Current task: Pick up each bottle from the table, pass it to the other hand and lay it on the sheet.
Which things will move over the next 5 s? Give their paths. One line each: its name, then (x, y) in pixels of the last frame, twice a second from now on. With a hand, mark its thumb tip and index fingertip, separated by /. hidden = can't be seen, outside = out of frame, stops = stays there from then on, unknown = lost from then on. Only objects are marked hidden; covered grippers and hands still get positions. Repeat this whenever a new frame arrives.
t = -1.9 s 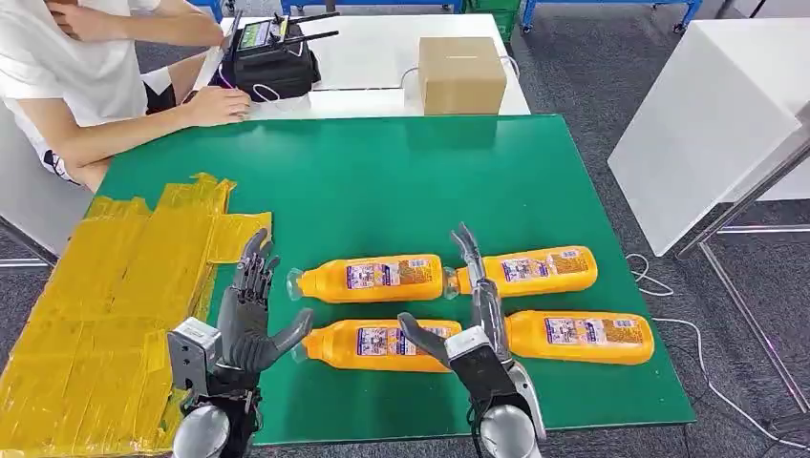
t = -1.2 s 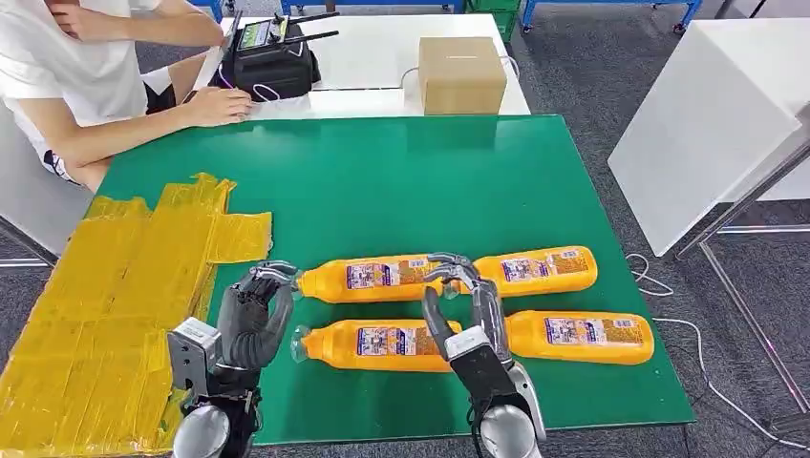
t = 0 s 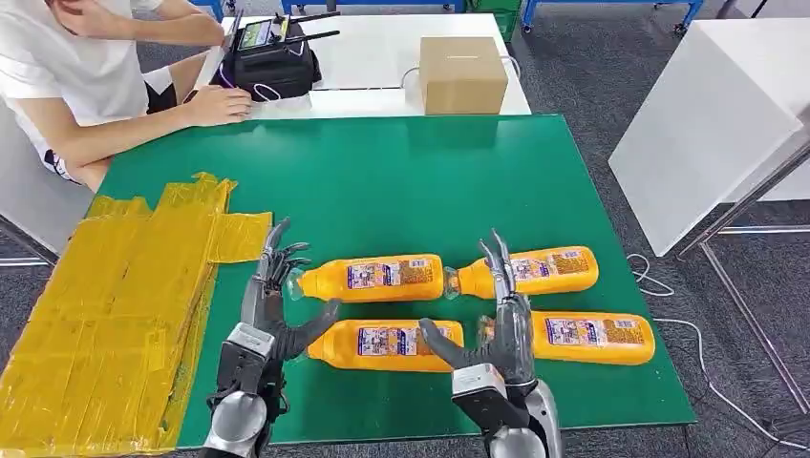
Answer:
left robot hand: (337, 301)/(286, 220) (340, 296)/(287, 212) (330, 288)/(278, 210) (317, 280)/(265, 211) (310, 274)/(260, 210) (317, 274)/(267, 209) (324, 276)/(277, 211) (332, 276)/(287, 211) (335, 275)/(292, 211) (332, 272)/(286, 209) (329, 271)/(281, 206)
right robot hand: (423, 321)/(494, 232) (430, 319)/(466, 233) (422, 310)/(447, 224) (410, 300)/(429, 212) (402, 290)/(411, 204) (389, 292)/(391, 215) (373, 301)/(366, 239) (371, 300)/(359, 244) (402, 296)/(408, 247) stops

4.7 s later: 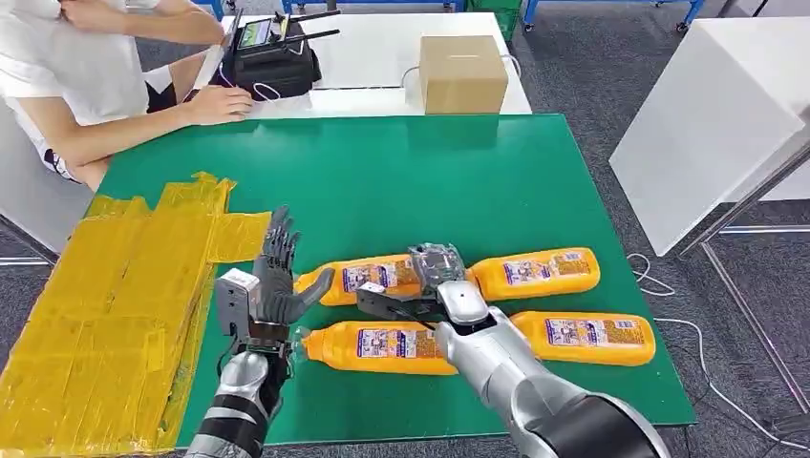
orange bottle with clear cap: (366, 278) (358, 272) (390, 244) (439, 220) (457, 203) (460, 196) (414, 181) (380, 180) (306, 203) (259, 211) (236, 208)
left robot hand: (330, 271)/(283, 207) (328, 271)/(280, 205) (316, 264)/(266, 196) (286, 264)/(220, 191) (319, 267)/(269, 179) (347, 270)/(308, 180) (387, 286)/(363, 190) (388, 270)/(355, 186) (353, 264)/(333, 180) (325, 252)/(318, 188) (310, 244)/(300, 197)
right robot hand: (408, 296)/(411, 248) (408, 290)/(405, 238) (438, 275)/(439, 219) (472, 267)/(492, 218) (454, 257)/(493, 220) (447, 252)/(490, 216) (414, 242)/(451, 197) (379, 243)/(418, 193) (335, 265)/(360, 205) (310, 269)/(325, 208) (300, 267)/(307, 201)

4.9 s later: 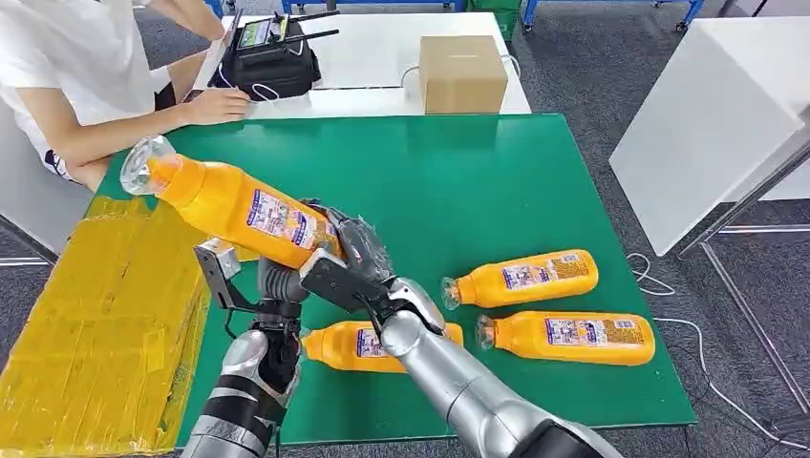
orange bottle with clear cap: (240, 209) (207, 204) (146, 195) (127, 197) (137, 196) (272, 206) (256, 203) (172, 160) (140, 226) (90, 276) (89, 279)
left robot hand: (313, 245)/(304, 199) (290, 232)/(273, 188) (242, 198)/(208, 163) (227, 196)/(187, 159) (227, 194)/(167, 161) (243, 238)/(234, 161) (230, 236)/(218, 159) (169, 209)/(120, 147) (132, 255)/(112, 206) (78, 308)/(49, 271) (76, 311)/(45, 281)
right robot hand: (301, 268)/(310, 202) (298, 270)/(304, 199) (314, 298)/(331, 209) (323, 299)/(346, 207) (339, 271)/(381, 178) (376, 249)/(438, 148) (386, 246)/(453, 143) (393, 246)/(467, 144) (401, 262)/(477, 153) (398, 271)/(469, 160) (394, 275)/(462, 164)

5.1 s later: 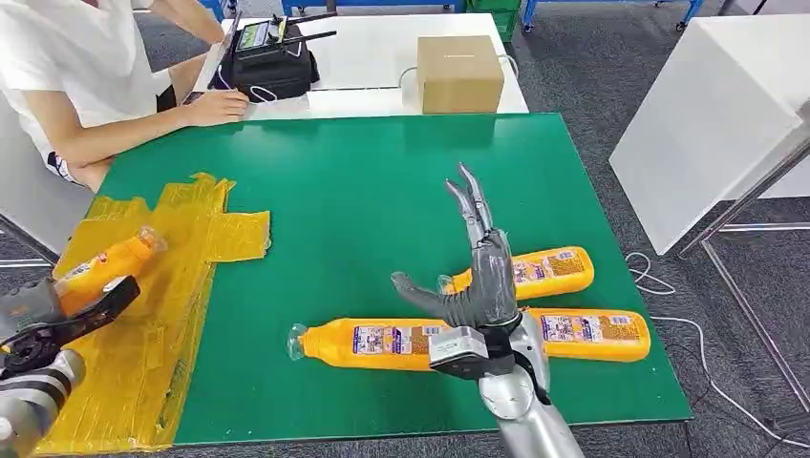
orange bottle with clear cap: (91, 278) (95, 285) (119, 278) (135, 276) (141, 282) (147, 290) (146, 294) (146, 294) (148, 287) (151, 277) (210, 126)
left robot hand: (78, 310)/(48, 281) (86, 310)/(68, 275) (110, 302)/(94, 263) (133, 296)/(116, 249) (168, 289)/(148, 234) (221, 276)/(200, 226) (257, 275)/(234, 206) (265, 272)/(238, 201) (269, 282)/(234, 209) (273, 303)/(228, 226) (277, 310)/(229, 231)
right robot hand: (394, 276)/(461, 164) (394, 275)/(461, 166) (394, 275)/(459, 166) (393, 275)/(457, 166) (391, 275)/(452, 166) (390, 277)/(446, 168) (394, 280)/(446, 175) (392, 286)/(440, 180) (378, 323)/(415, 217) (356, 382)/(378, 276) (374, 373)/(390, 277)
human hand on the left: (233, 91)/(249, 100) (233, 91)/(249, 100) (233, 91)/(249, 100) (233, 91)/(249, 100) (233, 91)/(249, 100) (233, 91)/(249, 100) (233, 91)/(249, 100) (233, 91)/(249, 100) (205, 154)/(211, 162) (160, 258)/(148, 265) (195, 112)/(216, 147)

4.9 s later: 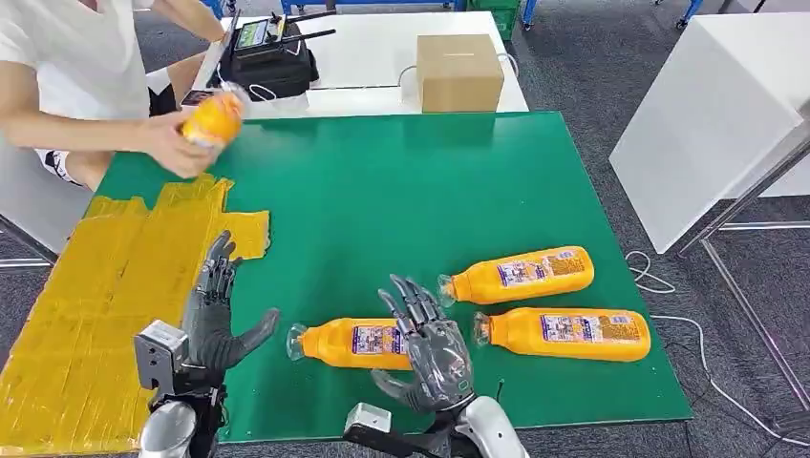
orange bottle with clear cap: (209, 128) (217, 118) (225, 107) (230, 101) stops
orange bottle with clear cap: (381, 345) (379, 338) (377, 331) (375, 322) (377, 311) (381, 306) (386, 295) (405, 266) (434, 237) (417, 216) (396, 220)
left robot hand: (276, 311)/(228, 232) (279, 307)/(232, 228) (283, 302)/(236, 224) (286, 299)/(239, 221) (289, 298)/(242, 221) (289, 299)/(243, 223) (289, 299)/(243, 224) (309, 300)/(268, 221) (356, 303)/(332, 214) (393, 304)/(383, 211) (389, 294)/(375, 205)
right robot hand: (373, 373)/(391, 276) (375, 371)/(385, 280) (377, 368)/(378, 284) (376, 360)/(373, 280) (378, 344)/(373, 275) (388, 336)/(378, 282) (391, 325)/(388, 269) (400, 297)/(418, 244) (418, 266)/(461, 227) (405, 252)/(450, 211) (384, 256)/(426, 216)
human hand on the left: (194, 114)/(215, 151) (199, 104)/(218, 133) (203, 94)/(220, 115) (207, 92)/(222, 106) (210, 97)/(225, 109) stops

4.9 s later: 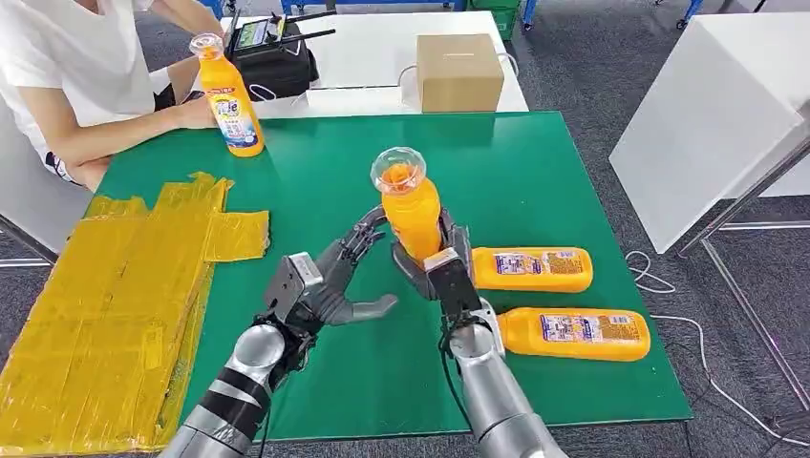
orange bottle with clear cap: (411, 213) (337, 251) (317, 254) (305, 257) (300, 254) (288, 247) (255, 238) (168, 241) (124, 250) (144, 287) (160, 280)
left robot hand: (395, 299)/(382, 209) (363, 276)/(347, 191) (341, 273)/(324, 193) (328, 270)/(313, 201) (324, 263)/(309, 206) (310, 246)/(288, 198) (286, 233)/(258, 189) (218, 242)/(202, 190) (184, 256)/(179, 204) (197, 293)/(196, 242) (205, 295)/(206, 242)
right robot hand: (395, 247)/(440, 209) (339, 294)/(367, 243) (323, 298)/(347, 249) (313, 301)/(335, 253) (317, 301)/(343, 244) (327, 302)/(361, 220) (354, 286)/(406, 193) (403, 266)/(480, 174) (434, 254)/(526, 161) (421, 257)/(506, 163) (411, 260)/(490, 164)

